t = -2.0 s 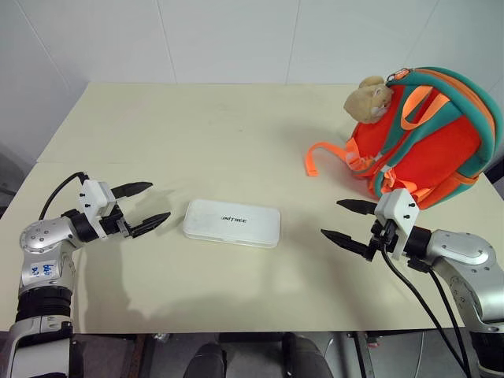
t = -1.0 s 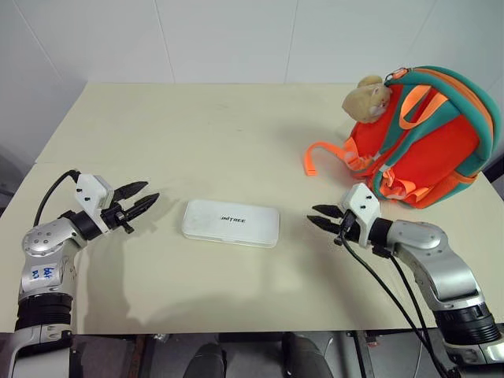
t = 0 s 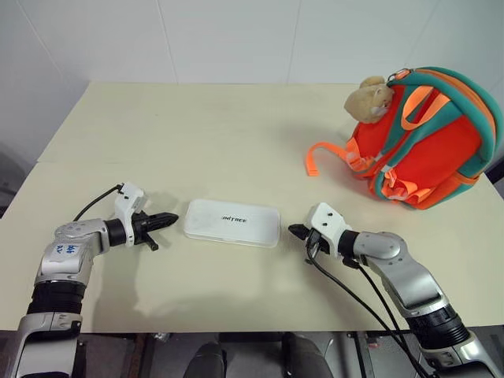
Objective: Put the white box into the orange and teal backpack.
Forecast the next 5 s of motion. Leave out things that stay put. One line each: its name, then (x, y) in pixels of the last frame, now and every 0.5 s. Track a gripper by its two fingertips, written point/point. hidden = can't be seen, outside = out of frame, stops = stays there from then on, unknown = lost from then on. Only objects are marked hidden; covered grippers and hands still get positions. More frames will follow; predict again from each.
white box: (232, 223) (233, 224) (239, 230) (244, 237) (244, 239) (244, 239) (244, 239) (241, 238) (241, 238) (242, 236) (241, 233)
left gripper: (177, 216)/(179, 217) (187, 216)/(187, 218) (190, 229)/(190, 232) (193, 238)/(194, 241) (193, 243)/(194, 246) (165, 206)/(176, 215) (167, 219)/(183, 229) (186, 237)/(192, 239) (197, 239)/(206, 239) (208, 237)/(218, 234) (213, 232)/(220, 229)
right gripper: (289, 227)/(288, 228) (282, 229)/(281, 232) (289, 232)/(288, 235) (294, 237)/(293, 240) (295, 236)/(295, 239) (321, 209)/(313, 228) (313, 209)/(302, 237) (298, 205)/(290, 234) stops

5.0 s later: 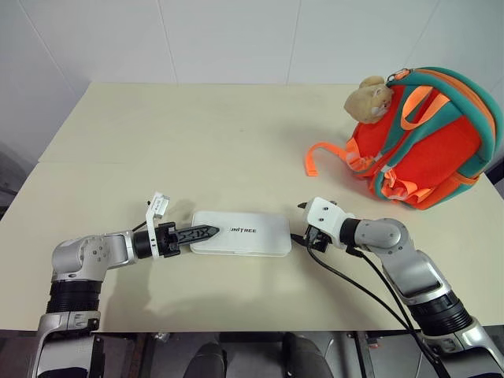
white box: (241, 233) (243, 229) (242, 224) (239, 204) (239, 185) (238, 188) (232, 190) (217, 186) (198, 179) (184, 179) (163, 170)
orange and teal backpack: (425, 138) (425, 138) (425, 138) (425, 137) (424, 135) (424, 134) (418, 132) (408, 132) (363, 148) (316, 183) (303, 199)
tan plush zipper charm: (368, 102) (368, 102) (368, 102) (367, 101) (366, 100) (366, 100) (358, 102) (340, 108) (291, 129) (237, 186) (226, 210)
left gripper: (213, 232)/(220, 229) (213, 225)/(220, 221) (211, 219)/(217, 215) (207, 204)/(212, 198) (205, 190)/(209, 183) (204, 192)/(208, 185) (200, 194)/(204, 187) (186, 190)/(190, 183) (168, 183)/(172, 176) (155, 181)/(158, 174) (131, 172)/(133, 165)
right gripper: (297, 206)/(289, 234) (300, 206)/(292, 235) (323, 188)/(306, 214) (368, 169)/(342, 184) (414, 147)/(380, 151) (395, 140)/(374, 138) (369, 141)/(359, 140) (344, 141)/(337, 141) (307, 159)/(303, 162) (287, 215)/(287, 225) (282, 243)/(282, 253)

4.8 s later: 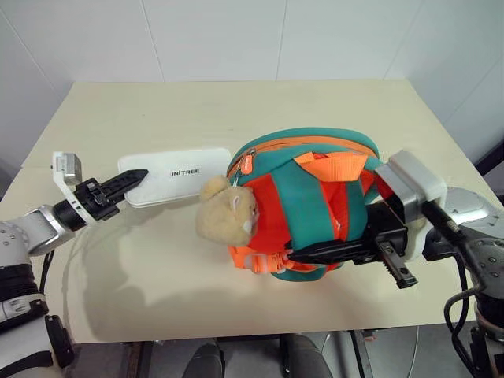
white box: (176, 177) (144, 159) (135, 142) (144, 143) (154, 144) (162, 151) (174, 160) (187, 161) hidden hidden hidden
orange and teal backpack: (302, 201) (304, 197) (303, 193) (304, 192) (306, 191) (304, 189) (303, 187) (302, 186) (300, 187) (298, 187) (286, 190)
tan plush zipper charm: (227, 213) (225, 206) (225, 201) (230, 204) (235, 208) (234, 208) (233, 205) (233, 204) (230, 205) (227, 207) (214, 215)
left gripper: (146, 177)/(149, 170) (108, 163)/(109, 157) (95, 146)/(97, 140) (100, 142)/(103, 140) (106, 137)/(109, 140) (118, 141)/(123, 148) (137, 147)/(143, 159) (169, 151)/(175, 164) (215, 163)/(220, 176) (261, 176)/(264, 187) (256, 169)/(258, 199)
right gripper: (287, 246)/(287, 256) (276, 239)/(276, 248) (276, 232)/(276, 239) (276, 228)/(275, 235) (276, 225)/(275, 232) (274, 223)/(274, 230) (273, 221)/(272, 228) (271, 220)/(270, 226) (268, 220)/(267, 226) (266, 219)/(264, 225) (264, 218)/(263, 224)

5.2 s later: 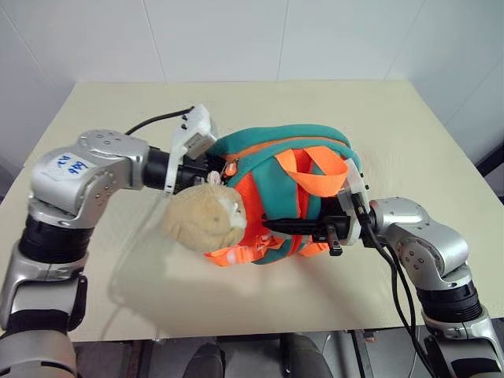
orange and teal backpack: (279, 191) (271, 188) (270, 188) (270, 188) (269, 187) (267, 187) (265, 187) (266, 183) (264, 183) (257, 183) (257, 183)
tan plush zipper charm: (205, 217) (203, 211) (216, 217) (206, 217) (206, 215) (206, 226) (203, 232) (195, 195) (155, 186) (146, 220) (160, 237)
left gripper: (248, 167)/(249, 203) (222, 164)/(220, 202) (202, 166)/(205, 207) (157, 128)/(166, 172) (194, 158)/(206, 206) (213, 198)/(224, 246) (204, 216)/(213, 235) (192, 180)/(202, 194) (153, 171)/(162, 186) (147, 205)/(154, 219) (161, 224)/(166, 237)

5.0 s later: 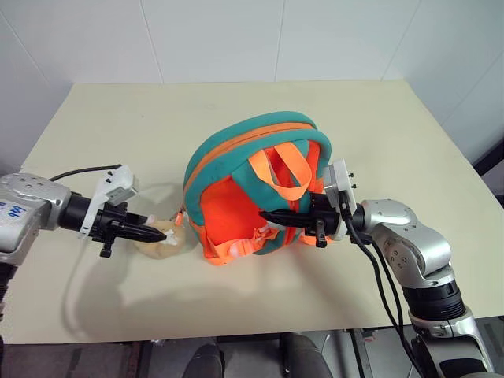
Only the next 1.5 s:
orange and teal backpack: (257, 183) (260, 183) (264, 186) (268, 189)
tan plush zipper charm: (160, 237) (179, 228) (180, 223) (181, 220)
left gripper: (161, 224)/(166, 237) (182, 216)/(187, 228) (166, 201)/(174, 219) (145, 186)/(157, 212)
right gripper: (260, 209)/(259, 214) (257, 213)/(255, 217) (272, 209)/(269, 225) (293, 203)/(288, 235)

